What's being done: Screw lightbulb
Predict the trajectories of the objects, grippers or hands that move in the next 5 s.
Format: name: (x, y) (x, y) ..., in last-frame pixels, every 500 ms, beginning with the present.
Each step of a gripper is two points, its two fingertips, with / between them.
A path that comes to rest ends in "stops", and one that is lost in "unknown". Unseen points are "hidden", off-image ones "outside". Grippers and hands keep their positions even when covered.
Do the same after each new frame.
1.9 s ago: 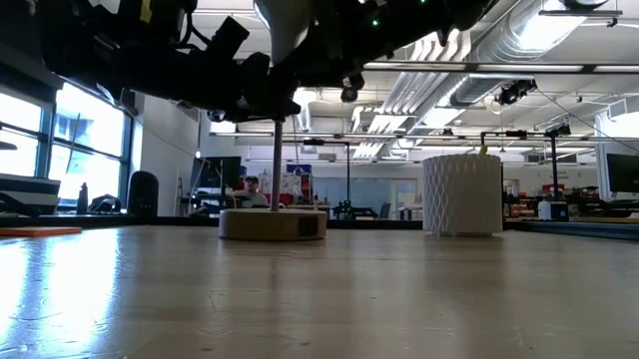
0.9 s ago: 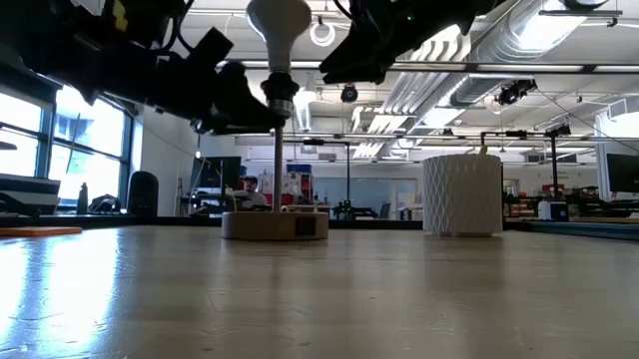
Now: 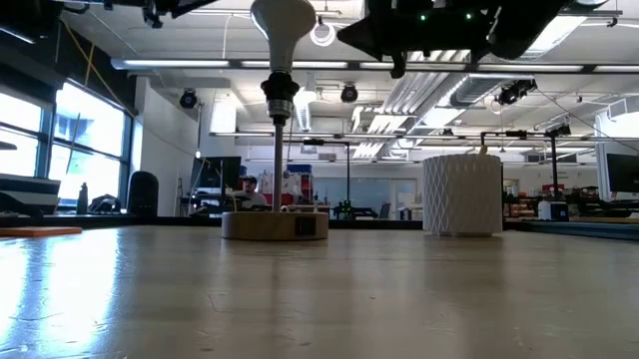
robot's left gripper: outside (255, 7)/(255, 7) (244, 16)/(244, 16) (254, 11)/(254, 11) (243, 10)/(243, 10) (251, 21)/(251, 21) outside (250, 35)/(250, 35) (257, 10)/(257, 10) (250, 28)/(250, 28) (256, 10)/(256, 10)
robot's right gripper: (337, 38)/(337, 39) (315, 20)/(315, 20) (321, 2)/(321, 2) (316, 12)/(316, 12) (323, 9)/(323, 9) (315, 2)/(315, 2) (327, 24)/(327, 25) outside (319, 18)/(319, 18) outside (319, 11)/(319, 11)

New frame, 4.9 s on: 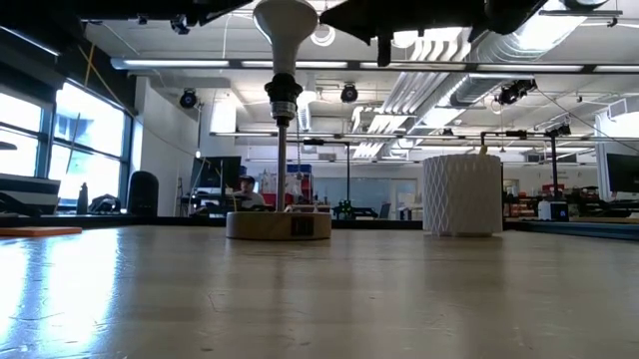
robot's left gripper: outside (248, 20)/(248, 20) (253, 18)/(253, 18) (246, 18)/(246, 18) (254, 27)/(254, 27) (249, 1)/(249, 1) (248, 40)/(248, 40) outside (254, 36)/(254, 36) outside (255, 30)/(255, 30)
robot's right gripper: (322, 17)/(322, 17) outside (315, 23)/(315, 23) (327, 4)/(327, 4) (312, 4)/(312, 4) (326, 19)/(326, 19) outside (335, 19)/(335, 19) outside (332, 11)/(332, 11) outside

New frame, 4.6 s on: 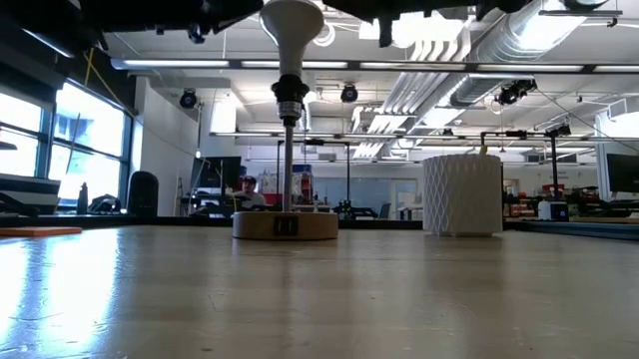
robot's left gripper: (263, 6)/(263, 6) (256, 25)/(256, 25) (259, 26)/(259, 26) (254, 20)/(254, 20) (256, 44)/(256, 44) (250, 15)/(250, 15) (252, 49)/(252, 49) (257, 23)/(257, 23) (255, 35)/(255, 35) (261, 45)/(261, 45) (255, 13)/(255, 13)
robot's right gripper: (324, 2)/(324, 2) outside outside (326, 22)/(326, 22) outside (322, 31)/(322, 31) outside (316, 32)/(316, 32) (323, 22)/(323, 22) (311, 4)/(311, 4) (333, 33)/(333, 33)

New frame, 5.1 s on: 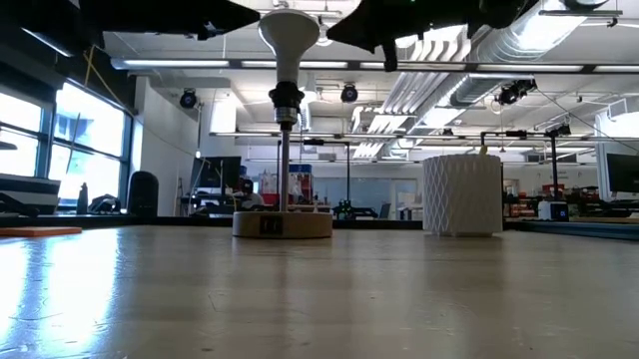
robot's left gripper: (259, 18)/(259, 18) (255, 40)/(255, 40) (261, 22)/(261, 22) (257, 37)/(257, 37) (259, 26)/(259, 26) (254, 33)/(254, 33) (260, 33)/(260, 33) (255, 25)/(255, 25) (255, 42)/(255, 42) (254, 35)/(254, 35) (249, 46)/(249, 46)
robot's right gripper: (328, 35)/(328, 35) outside (318, 37)/(318, 37) (321, 5)/(321, 5) (322, 30)/(322, 30) (327, 27)/(327, 27) (320, 24)/(320, 24) (324, 11)/(324, 11) (308, 16)/(308, 16) (328, 32)/(328, 32) (302, 9)/(302, 9)

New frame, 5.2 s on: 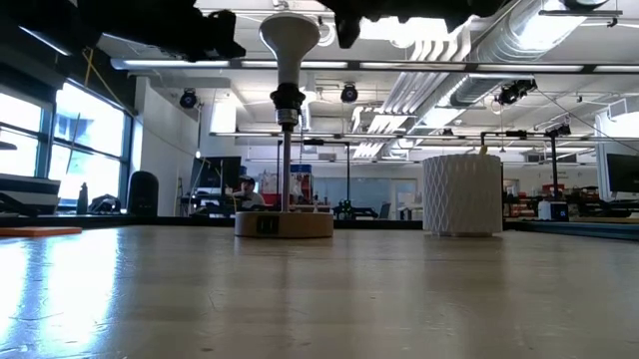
robot's left gripper: (244, 53)/(244, 53) (237, 50)/(237, 50) (249, 51)/(249, 51) (257, 54)/(257, 54) (260, 67)/(260, 67) (262, 69)/(262, 69) (261, 70)/(261, 70) (254, 75)/(254, 75) (244, 86)/(244, 86) (254, 58)/(254, 58) (247, 69)/(247, 69)
robot's right gripper: outside (352, 108)/(352, 108) (391, 172)/(391, 172) (390, 143)/(390, 143) (391, 153)/(391, 153) (391, 159)/(391, 159) (385, 142)/(385, 142) (376, 108)/(376, 108) (379, 48)/(379, 48) outside (347, 15)/(347, 15)

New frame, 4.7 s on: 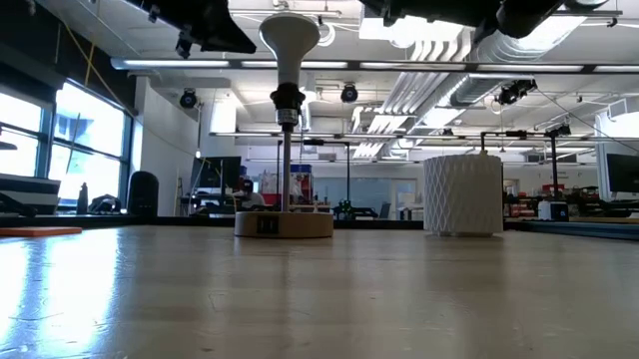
white light bulb: (290, 43) (290, 43) (288, 44) (286, 45) (285, 45) (285, 46) (285, 47) (289, 48) (297, 54) (298, 54) (301, 59)
robot's left gripper: (254, 51)/(254, 51) (245, 67)/(245, 67) (255, 75)/(255, 75) (261, 50)/(261, 50) outside (248, 27)/(248, 27) outside (258, 32)/(258, 32) (263, 1)/(263, 1) (257, 35)/(257, 35) (261, 13)/(261, 13)
robot's right gripper: outside (363, 31)/(363, 32) (362, 31)/(362, 31) (318, 23)/(318, 23) (319, 42)/(319, 42) outside (316, 40)/(316, 40) (307, 10)/(307, 10) (320, 44)/(320, 44) (311, 19)/(311, 19) (330, 48)/(330, 48)

